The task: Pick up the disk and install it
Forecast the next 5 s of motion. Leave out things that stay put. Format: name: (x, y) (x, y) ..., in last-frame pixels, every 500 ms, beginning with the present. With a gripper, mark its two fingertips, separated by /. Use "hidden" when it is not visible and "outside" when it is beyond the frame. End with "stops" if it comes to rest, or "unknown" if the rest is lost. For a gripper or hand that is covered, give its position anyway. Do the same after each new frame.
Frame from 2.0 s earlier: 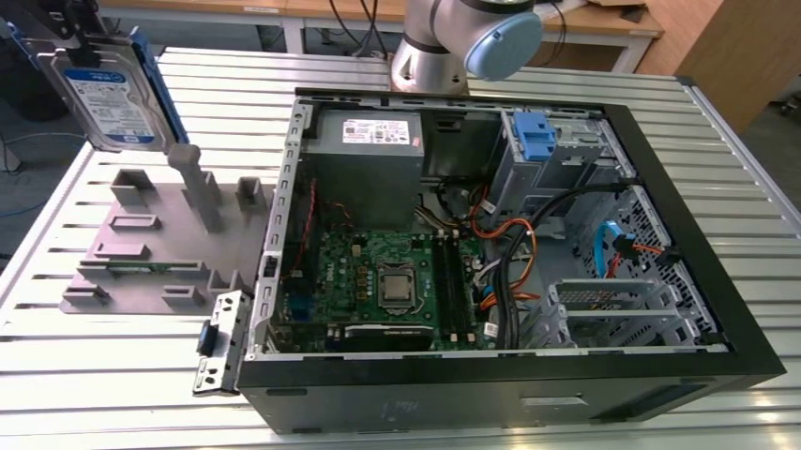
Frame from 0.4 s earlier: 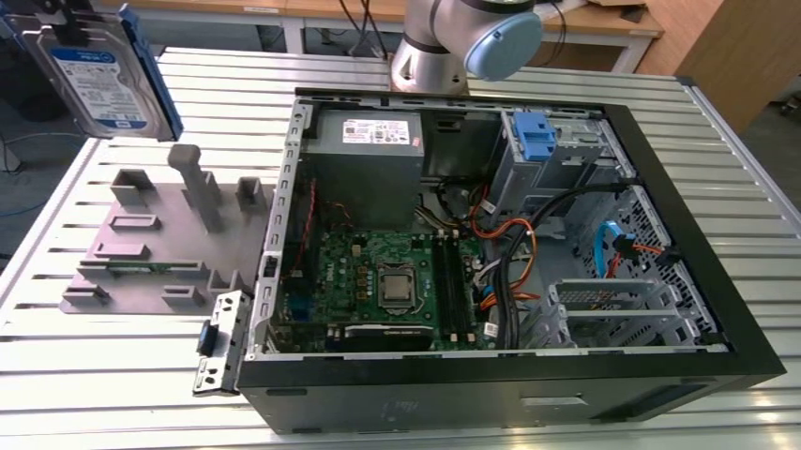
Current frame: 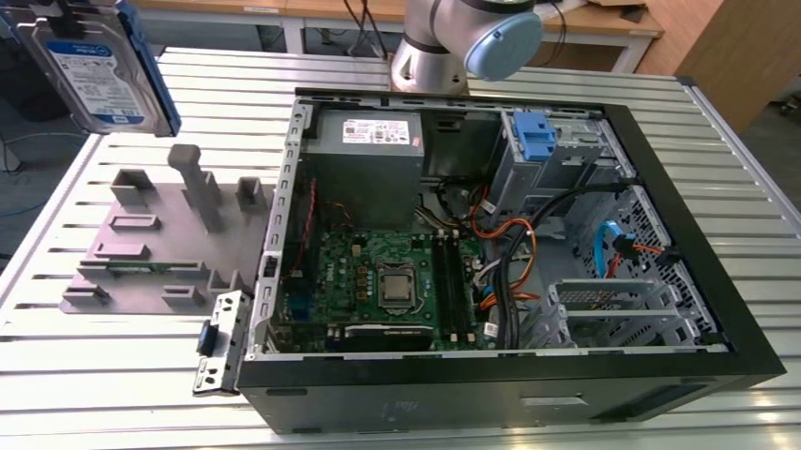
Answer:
hard disk in blue caddy: (98, 72) (95, 66) (91, 59) (90, 58) (90, 57) (90, 56) (87, 52) (84, 45) (81, 37) (78, 31) (76, 25)
gripper: (77, 24)/(66, 38) (73, 15)/(61, 29) (68, 7)/(56, 21) (67, 5)/(55, 19) (67, 5)/(55, 19) (67, 4)/(54, 18) outside/(50, 11) outside/(45, 2) outside outside outside

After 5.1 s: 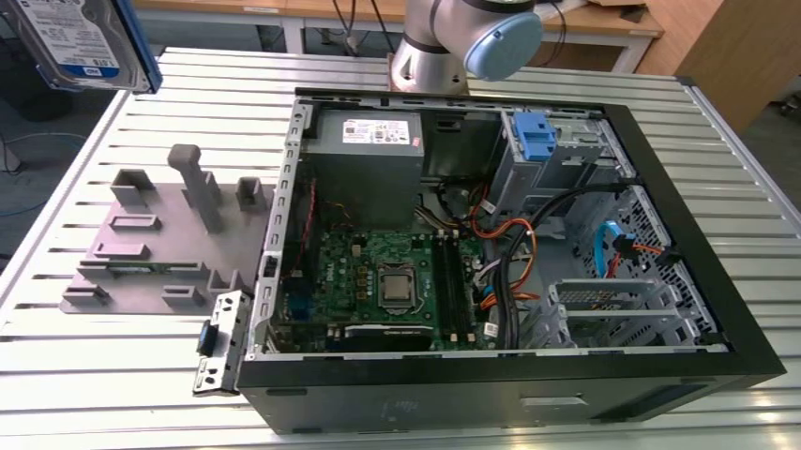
hard disk in blue caddy: (75, 24) (74, 22) (73, 20) (72, 17) (70, 14) (69, 12) (67, 9) (66, 7) stops

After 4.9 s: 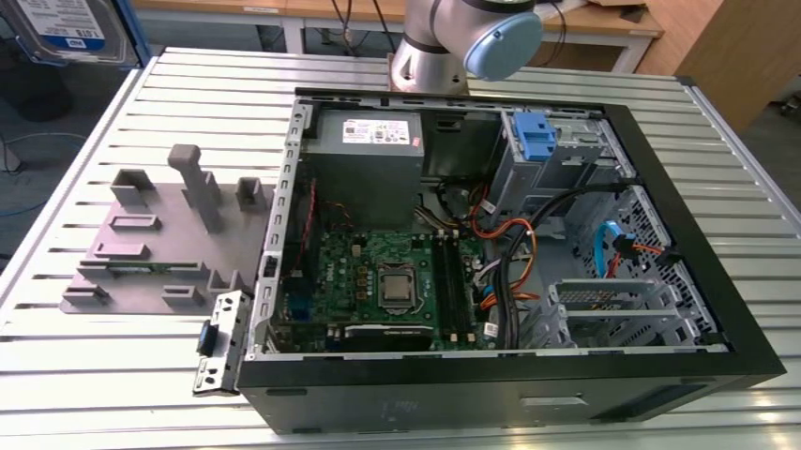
hard disk in blue caddy: (64, 3) (64, 3) (64, 3) (64, 2) (63, 1) (63, 1) (63, 0) (63, 0) (63, 0) (72, 0) (81, 1)

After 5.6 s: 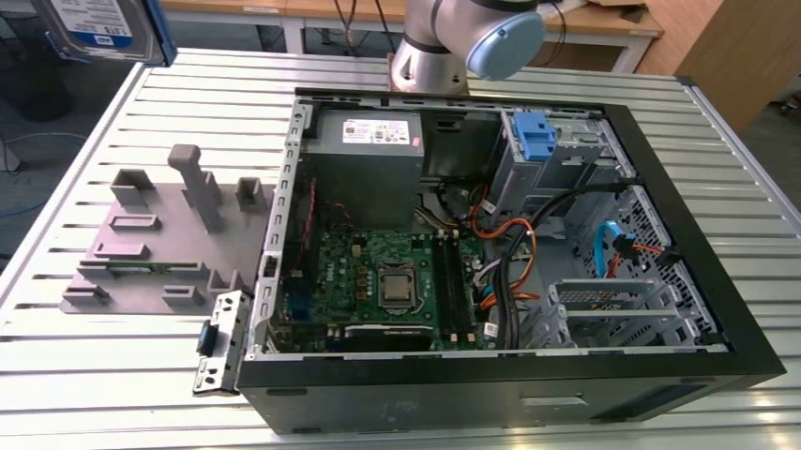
hard disk in blue caddy: (93, 1) (110, 3) (127, 3) (143, 3) (156, 3) (170, 4) (182, 4) (194, 4) (205, 4) (217, 4) (228, 4)

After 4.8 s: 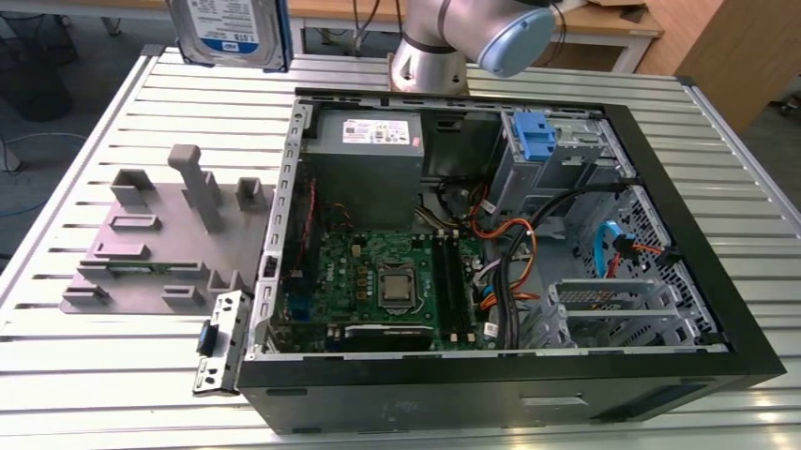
hard disk in blue caddy: (224, 4) (234, 4) (243, 4) (253, 5) (262, 5) (271, 5) (280, 5) (289, 5) (295, 5) stops

